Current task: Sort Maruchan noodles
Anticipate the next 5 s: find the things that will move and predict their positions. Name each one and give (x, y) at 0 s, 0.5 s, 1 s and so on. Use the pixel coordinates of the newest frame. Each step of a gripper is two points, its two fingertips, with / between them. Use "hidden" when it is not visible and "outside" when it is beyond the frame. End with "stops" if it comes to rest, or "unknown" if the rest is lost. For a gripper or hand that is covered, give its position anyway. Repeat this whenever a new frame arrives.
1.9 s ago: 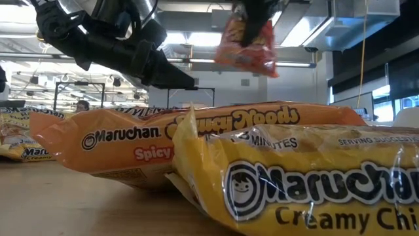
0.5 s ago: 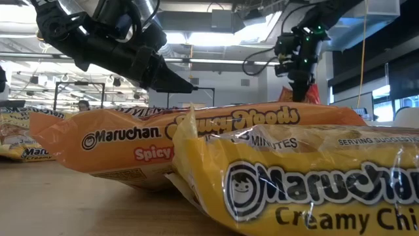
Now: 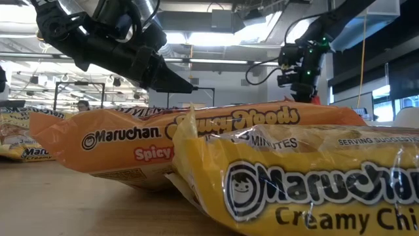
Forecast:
robot's right gripper: (296, 120)/(297, 120) (300, 127)/(301, 127) (304, 135)/(304, 134) (305, 135)/(304, 131) (311, 128)/(310, 124) (310, 118)/(308, 114) (330, 110)/(332, 110) (335, 121)/(335, 120) (332, 127)/(331, 126) (327, 132)/(327, 132) (317, 130)/(317, 130)

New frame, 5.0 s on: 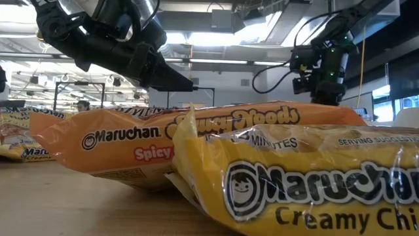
robot's left gripper: (194, 89)/(193, 86) (194, 89)/(194, 86) (213, 95)/(218, 92) (239, 96)/(249, 92) (269, 105)/(273, 105) (275, 128)/(278, 129) (274, 130)/(275, 130) (274, 131)/(274, 132) (267, 133)/(267, 133) stops
robot's right gripper: (317, 130)/(317, 130) (292, 122)/(292, 122) (273, 120)/(273, 121) (289, 95)/(285, 98) (299, 74)/(298, 76) (294, 88)/(295, 90) (292, 93)/(294, 96) (280, 87)/(285, 90) (281, 95)/(285, 99) (273, 115)/(278, 117) (275, 123)/(276, 123)

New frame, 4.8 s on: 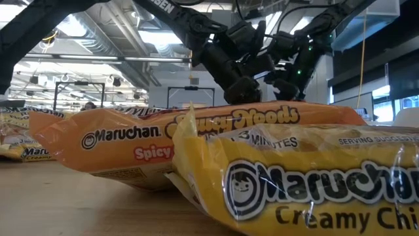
red-orange Saucy Noods packet: (283, 119) (282, 109) (281, 101) (281, 99) (280, 99) (282, 102) (283, 111) hidden hidden hidden hidden
robot's right gripper: (274, 123)/(277, 123) (275, 116)/(275, 116) (275, 96)/(275, 96) (272, 93)/(272, 93) (277, 101)/(277, 101) (279, 99)/(279, 99) (276, 111)/(276, 111) (277, 124)/(277, 124) (278, 127)/(275, 125) (281, 93)/(280, 95) (283, 103)/(287, 110)

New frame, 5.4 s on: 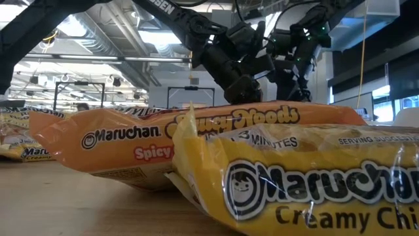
robot's left gripper: (270, 131)/(270, 131) (271, 131)/(271, 131) (271, 131)/(271, 131) (271, 131)/(271, 131) (271, 131)/(271, 131) (271, 131)/(271, 131) (271, 131)/(271, 131) (271, 131)/(271, 131) (271, 130)/(271, 130) (266, 123)/(266, 123) (235, 91)/(234, 89)
robot's right gripper: (276, 110)/(283, 117) (274, 121)/(281, 126) (277, 123)/(278, 123) (277, 98)/(277, 98) (274, 91)/(274, 91) (275, 103)/(275, 103) (278, 113)/(277, 113) (274, 120)/(274, 120) (272, 122)/(271, 122) (282, 113)/(278, 111) (296, 70)/(292, 74)

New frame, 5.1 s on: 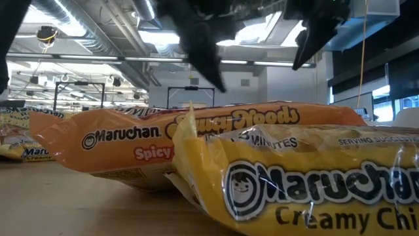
red-orange Saucy Noods packet: hidden hidden hidden hidden hidden hidden (214, 119) (217, 98) (226, 78) (223, 74) (218, 62)
robot's left gripper: (222, 92)/(220, 90) (173, 82)/(169, 76) (162, 109)/(161, 102) (164, 145)/(165, 141) (177, 162)/(179, 157) (187, 162)/(188, 159) (203, 144)/(203, 139) (173, 127)/(171, 123) (188, 50)/(182, 40) (191, 53)/(186, 35) (189, 60)/(185, 40)
robot's right gripper: (300, 64)/(295, 70) (288, 53)/(279, 69) (291, 115)/(290, 127) (288, 142)/(291, 152) (268, 130)/(279, 152) (241, 122)/(250, 144) (233, 111)/(239, 131) (232, 91)/(233, 98) (236, 74)/(237, 79) (233, 66)/(234, 71) (228, 56)/(229, 61)

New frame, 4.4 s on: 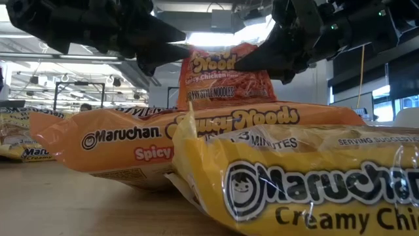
red-orange Saucy Noods packet: (225, 77) (219, 64) (214, 51) (209, 46) (206, 50) (202, 55) (205, 56) (209, 55) (208, 55) (220, 45) (243, 44)
robot's left gripper: (190, 53)/(186, 38) (189, 63)/(185, 43) (173, 56)/(170, 37) (187, 59)/(184, 39) (201, 53)/(199, 38) (196, 61)/(195, 52) (201, 68)/(199, 60) stops
robot's right gripper: (234, 69)/(235, 74) (230, 59)/(231, 63) (228, 55)/(229, 59) (217, 29)/(219, 34) (213, 27)/(215, 32) (234, 28)/(235, 42) outside/(235, 18) (206, 29)/(209, 47) (200, 50)/(204, 66) (204, 49)/(205, 53) (241, 39)/(241, 41)

